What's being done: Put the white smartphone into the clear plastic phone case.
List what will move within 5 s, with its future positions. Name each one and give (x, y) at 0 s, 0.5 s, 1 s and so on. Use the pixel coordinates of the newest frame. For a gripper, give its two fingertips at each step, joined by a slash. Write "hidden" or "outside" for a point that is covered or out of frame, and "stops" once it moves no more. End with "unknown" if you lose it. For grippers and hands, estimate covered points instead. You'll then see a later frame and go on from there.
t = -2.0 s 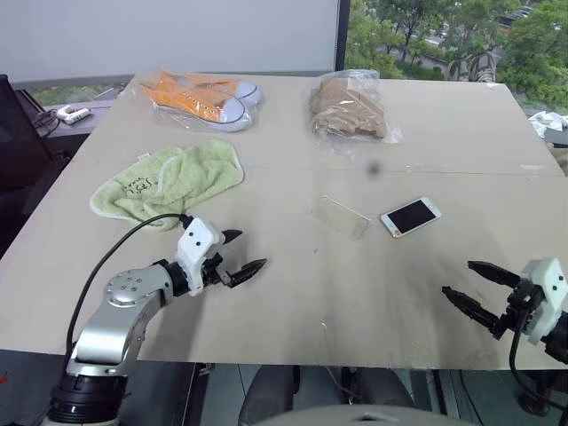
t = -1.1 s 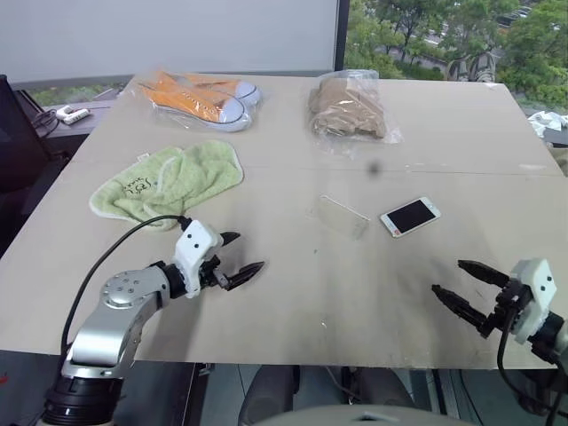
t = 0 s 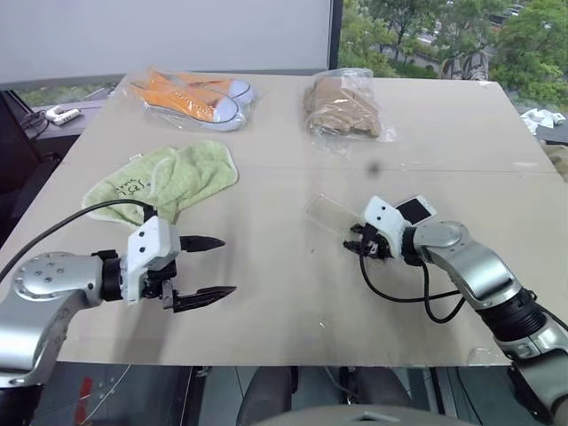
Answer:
white smartphone: (407, 215) (409, 215) (409, 215) (407, 214) (404, 212) (400, 211) (400, 211) (400, 211) (393, 210) stops
clear plastic phone case: (337, 217) (348, 238) (359, 250) (353, 251) (351, 250) (349, 250) stops
left gripper: (225, 243)/(237, 288) (231, 241)/(240, 287) (247, 249)/(253, 299) (247, 241)/(254, 293) (245, 228)/(255, 281) (246, 227)/(257, 280) (244, 227)/(256, 280) stops
right gripper: (351, 228)/(343, 244) (364, 258)/(363, 264) (380, 266)/(383, 275) (387, 234)/(395, 258) (399, 199)/(408, 231) (400, 193)/(412, 224) (402, 193)/(418, 221) (402, 193)/(422, 219) (395, 190)/(417, 219) (391, 190)/(413, 219) (395, 193)/(408, 216)

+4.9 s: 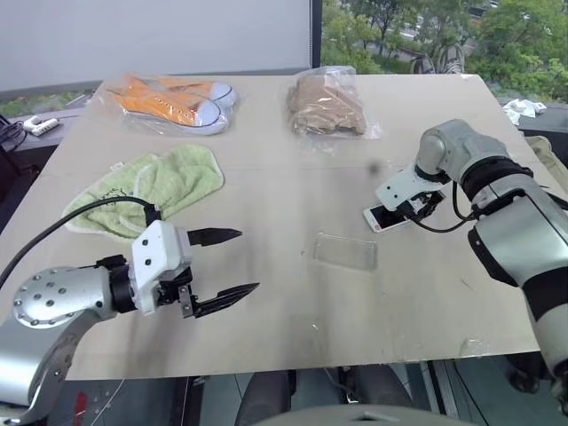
white smartphone: (395, 213) (389, 191) (379, 194) (377, 226) (375, 249) (371, 256) (372, 256) (371, 254) stops
clear plastic phone case: (345, 251) (349, 252) (353, 252) (357, 252) stops
left gripper: (242, 233)/(260, 283) (241, 218)/(258, 267) (244, 207)/(259, 254) (253, 203)/(266, 248) (260, 200)/(272, 245) (262, 200)/(273, 246) (266, 210)/(276, 255) (290, 221)/(292, 269) (295, 224)/(294, 271) (301, 226)/(295, 273) (304, 230)/(297, 278)
right gripper: (395, 197)/(409, 219) (396, 179)/(402, 205) (391, 183)/(394, 212) (391, 215)/(395, 245) (390, 239)/(391, 269) (389, 240)/(388, 277) (391, 233)/(387, 268) (356, 234)/(349, 263) (356, 238)/(351, 257) (357, 242)/(353, 252) (361, 239)/(358, 251)

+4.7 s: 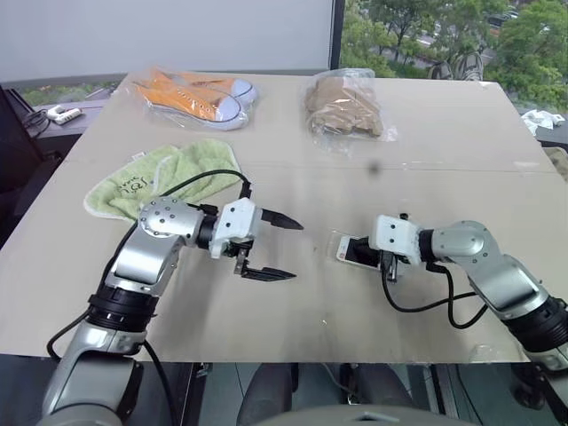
white smartphone: (371, 254) (370, 249) (370, 244) (368, 242) (369, 242) (368, 242) (369, 242) (370, 242) (371, 243) (375, 243) (384, 244)
right gripper: (355, 241)/(352, 248) (364, 238)/(361, 252) (373, 235)/(370, 255) (376, 231)/(372, 255) (373, 219)/(372, 242) (384, 214)/(384, 250) (380, 221)/(385, 259) (380, 225)/(385, 263) (384, 228)/(387, 261) (390, 229)/(391, 260) (400, 231)/(400, 262)

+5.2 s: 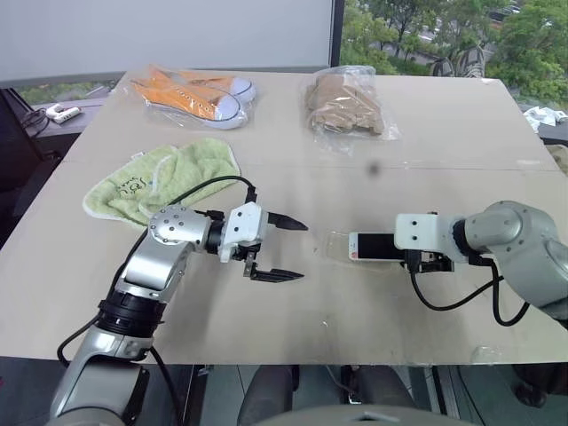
white smartphone: (383, 247) (382, 249) (380, 251) (381, 253) (380, 253) (380, 252) (378, 252) (379, 251) (380, 258) (382, 262) (383, 261)
left gripper: (309, 229)/(304, 275) (309, 229)/(304, 275) (309, 228)/(304, 275) (309, 228)/(306, 275) (316, 226)/(315, 271) (319, 225)/(318, 269) (319, 226)/(318, 271) (319, 227)/(317, 272) (320, 228)/(318, 272) (322, 227)/(322, 271) (331, 216)/(336, 256)
right gripper: (400, 232)/(400, 264) (392, 233)/(390, 264) (385, 234)/(379, 264) (367, 239)/(362, 260) (358, 243)/(355, 252) (357, 243)/(356, 249) (355, 241)/(354, 246) (354, 237)/(353, 241) (356, 243)/(354, 248) (368, 251)/(365, 256) (379, 254)/(377, 259)

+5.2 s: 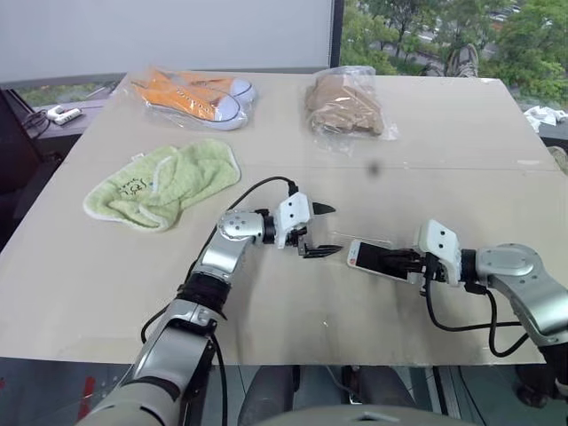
white smartphone: (382, 261) (383, 261) (383, 261) (383, 261) (384, 261) (384, 261) (384, 261) (384, 255) (383, 245) (378, 248) (373, 252)
left gripper: (336, 209)/(343, 247) (328, 201)/(338, 236) (331, 216)/(338, 239) (337, 234)/(338, 239) (337, 238)/(338, 242) (339, 237)/(339, 241) (340, 236)/(340, 240) (339, 236)/(339, 240) (338, 236)/(338, 240) (339, 232)/(339, 236) (339, 229)/(339, 232)
right gripper: (381, 255)/(379, 260) (381, 255)/(379, 260) (379, 254)/(378, 259) (376, 251)/(375, 257) (379, 247)/(377, 259) (395, 247)/(391, 274) (406, 248)/(401, 288) (405, 240)/(403, 277) (403, 230)/(404, 264) (398, 233)/(400, 268) (394, 237)/(396, 271)

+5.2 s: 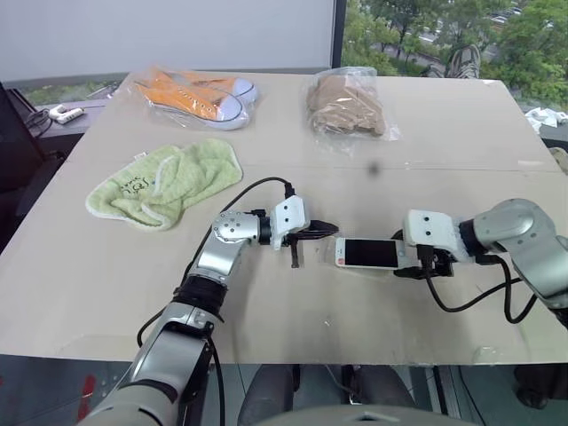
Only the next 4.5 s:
left gripper: (339, 227)/(339, 231) (343, 229)/(343, 233) (346, 244)/(346, 247) (345, 254)/(344, 257) (345, 253)/(344, 256) (345, 252)/(344, 255) (338, 245)/(337, 248) (314, 235)/(314, 239) (313, 244)/(313, 247) (315, 248)/(315, 252)
right gripper: (392, 238)/(394, 272) (392, 239)/(393, 274) (392, 240)/(392, 275) (391, 240)/(391, 280) (377, 246)/(376, 273) (363, 252)/(361, 266) (354, 256)/(352, 262) (354, 256)/(352, 262) (351, 250)/(349, 257) (352, 251)/(350, 258)

